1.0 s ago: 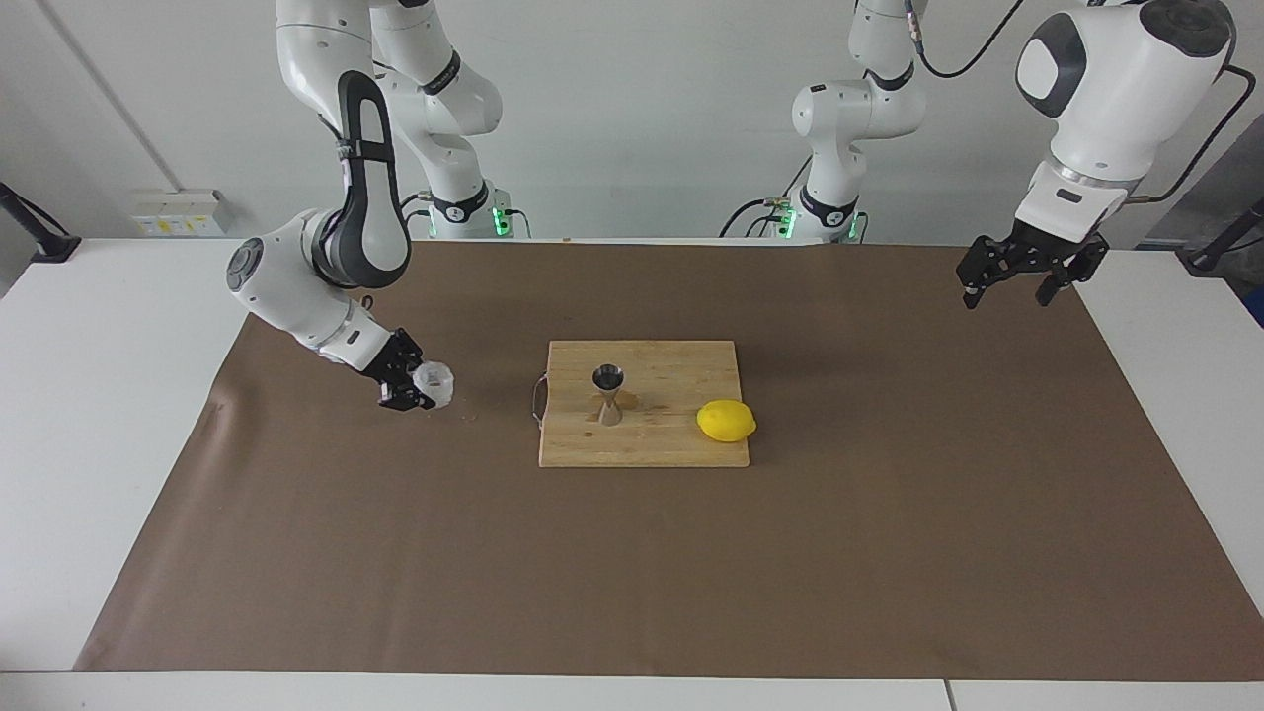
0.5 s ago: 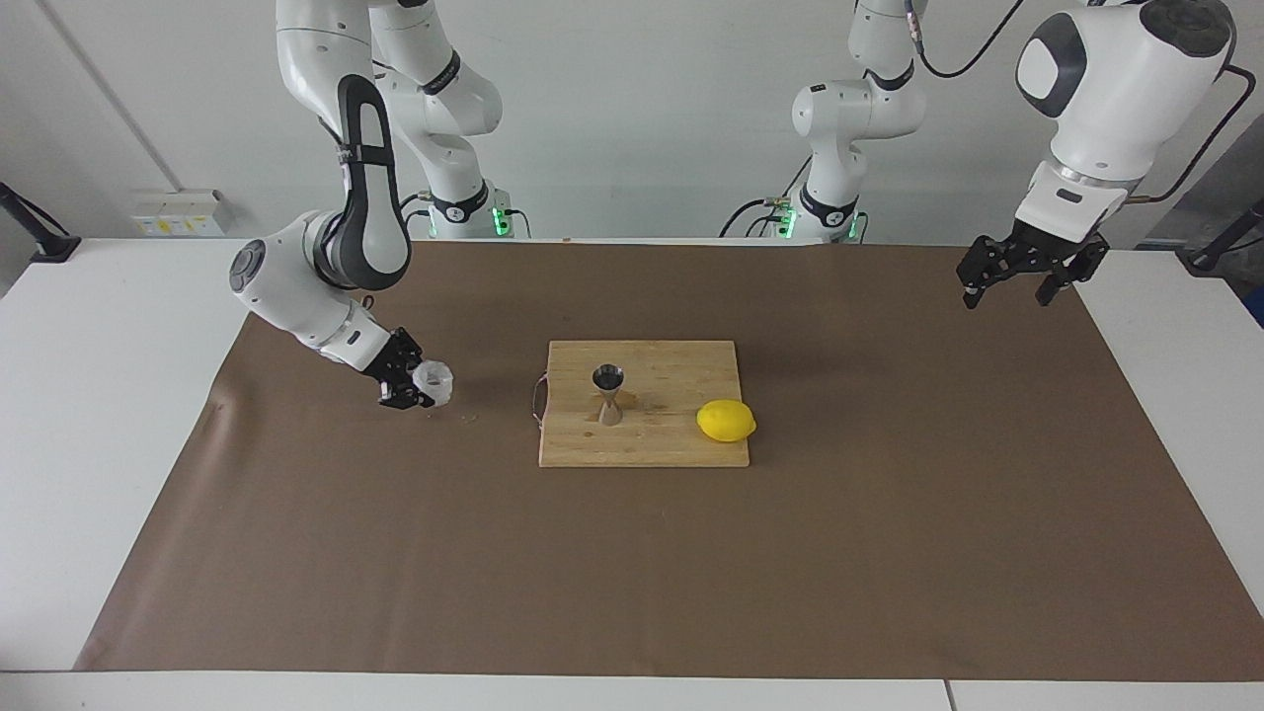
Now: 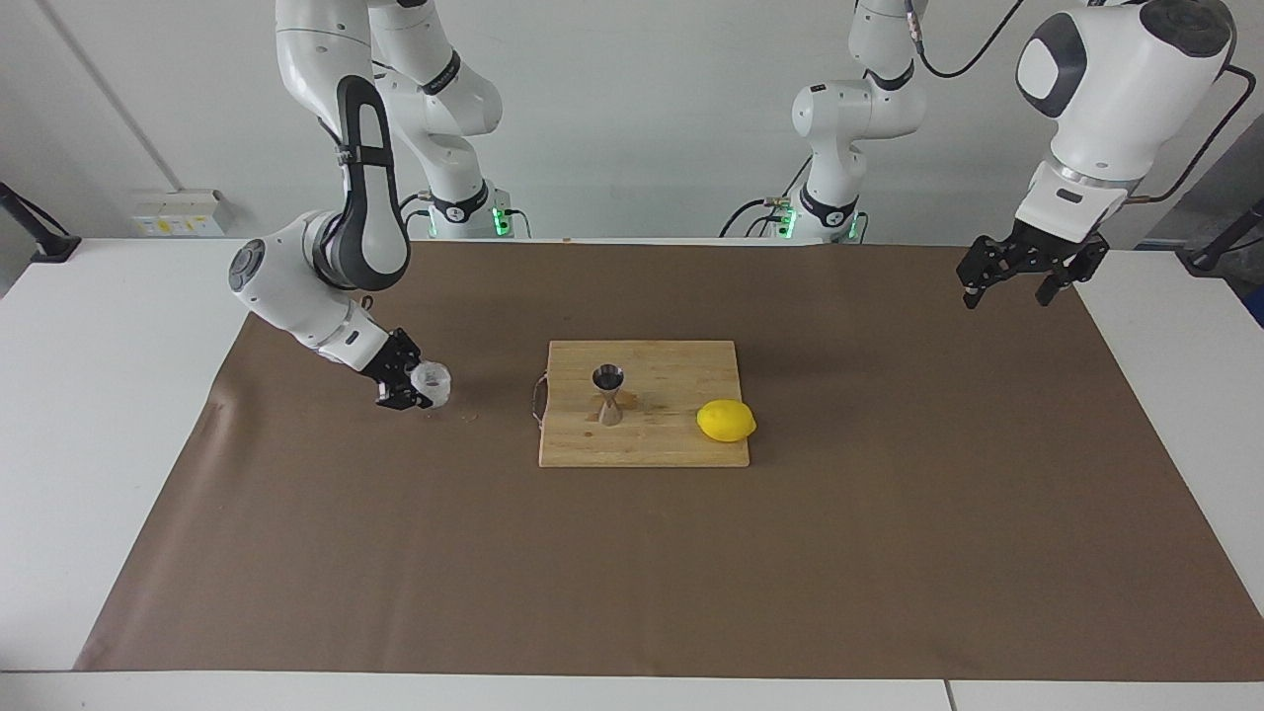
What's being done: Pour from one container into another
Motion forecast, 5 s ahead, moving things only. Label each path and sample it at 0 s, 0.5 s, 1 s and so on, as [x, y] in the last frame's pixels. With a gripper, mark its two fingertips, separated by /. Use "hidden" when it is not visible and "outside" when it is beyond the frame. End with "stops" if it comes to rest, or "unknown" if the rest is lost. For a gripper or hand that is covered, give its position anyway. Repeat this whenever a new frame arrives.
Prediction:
robot's right gripper: [430, 404]/[431, 383] [432, 412]/[434, 383] [428, 416]/[429, 375] [411, 393]/[417, 349] [353, 371]/[392, 326] [327, 348]/[392, 319] [307, 302]/[376, 300] [316, 284]/[383, 287] [319, 281]/[386, 284] [314, 274]/[381, 279] unknown

